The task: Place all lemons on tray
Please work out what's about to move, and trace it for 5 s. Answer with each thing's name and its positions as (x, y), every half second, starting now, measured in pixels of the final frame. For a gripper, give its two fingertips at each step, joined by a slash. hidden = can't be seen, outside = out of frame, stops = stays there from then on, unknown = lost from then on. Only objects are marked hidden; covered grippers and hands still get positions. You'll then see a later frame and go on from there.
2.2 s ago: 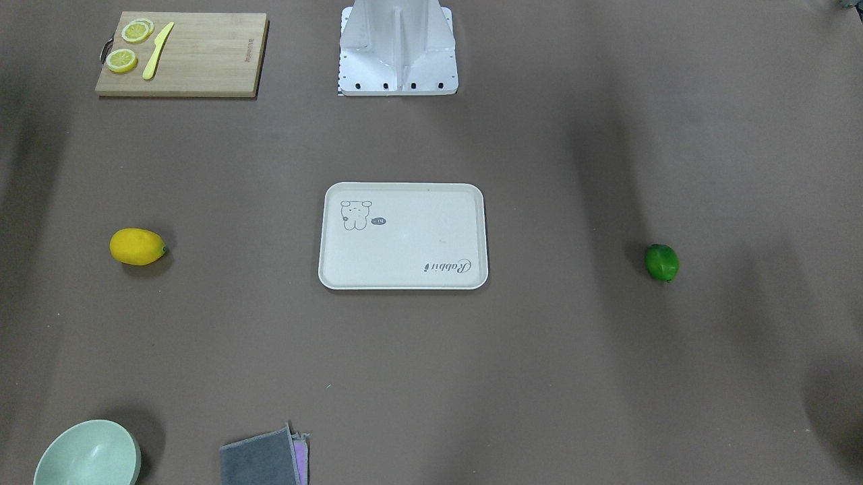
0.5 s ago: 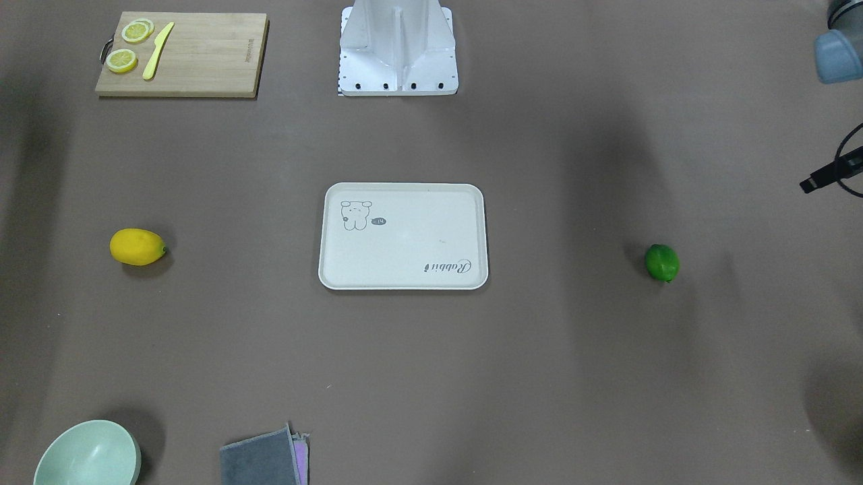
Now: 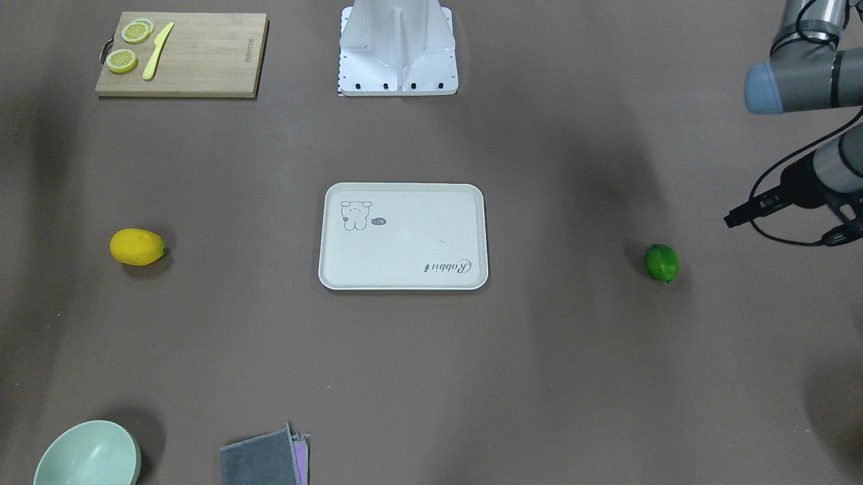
green lemon: (661, 263) (661, 263) (661, 263) (663, 263) (667, 260) (678, 245) (681, 222) (626, 218) (550, 221) (488, 225) (463, 230)
robot's left gripper: (744, 221)/(705, 236) (718, 238)/(676, 249) (689, 243)/(646, 251) (685, 252)/(644, 259) (671, 255)/(649, 259) (680, 241)/(658, 245) (690, 207)/(665, 212) (636, 207)/(609, 214) (551, 217)/(525, 227) (491, 210)/(468, 220) (464, 218)/(444, 230)
robot's right gripper: outside (35, 184)/outside (84, 198)/(37, 235) (104, 222)/(67, 264) (125, 227)/(94, 270) (139, 226)/(111, 270) (148, 230)/(121, 273) (150, 231)/(126, 275) (150, 230)/(127, 273) (152, 232)/(132, 270) (154, 237)/(138, 269)

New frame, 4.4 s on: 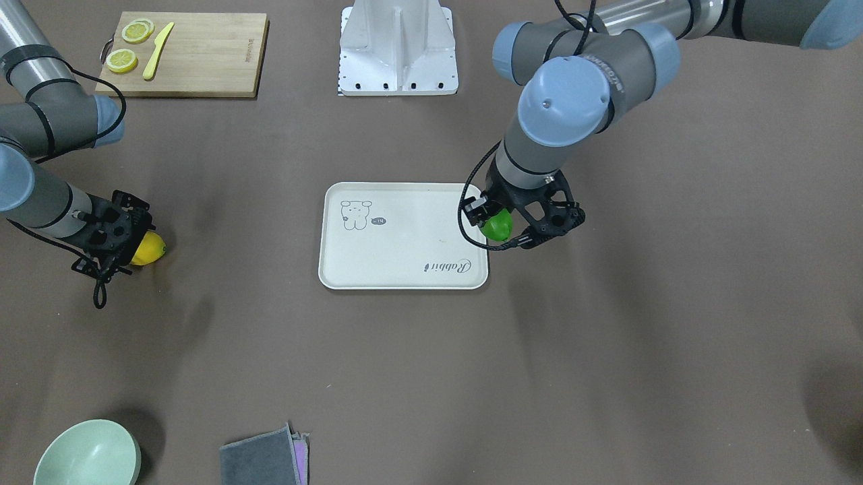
yellow lemon: (138, 247) (147, 254) (160, 261) (201, 267) (242, 270) (282, 258) (322, 246) (340, 240) stops
green lemon: (495, 224) (470, 229) (448, 233) (445, 238) stops
robot's left gripper: (504, 212)/(480, 222) (470, 216)/(449, 227) (452, 223)/(433, 236) (463, 206)/(426, 229) (550, 197)/(504, 209) (680, 213)/(631, 218) (803, 207)/(753, 210) outside/(837, 198) outside/(851, 147) outside/(855, 135) outside
robot's right gripper: (152, 230)/(131, 271) (152, 237)/(136, 268) (175, 248)/(160, 282) (216, 264)/(200, 300) (262, 255)/(237, 284) (314, 239)/(283, 258) (350, 231)/(318, 246) (362, 233)/(331, 246) (364, 230)/(334, 244) (365, 231)/(322, 251) (331, 249)/(284, 271)

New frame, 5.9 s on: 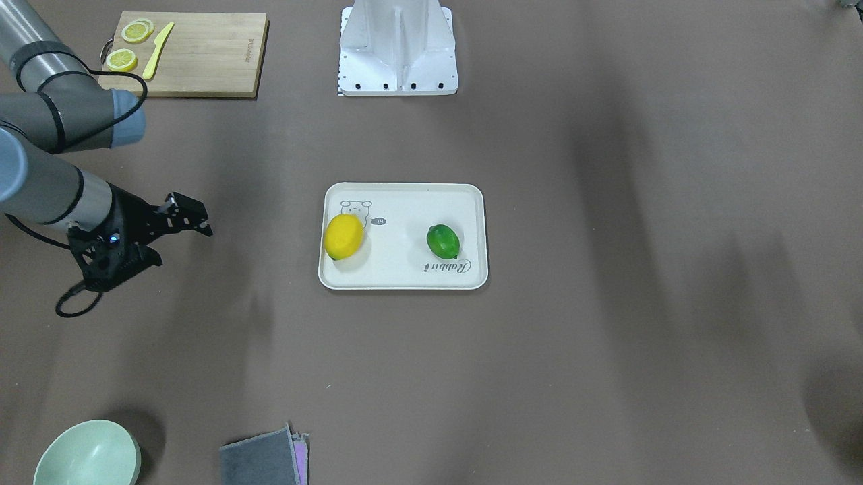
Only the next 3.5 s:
robot's right gripper: (169, 211)/(123, 239) (62, 189)/(9, 209) outside outside outside outside stops

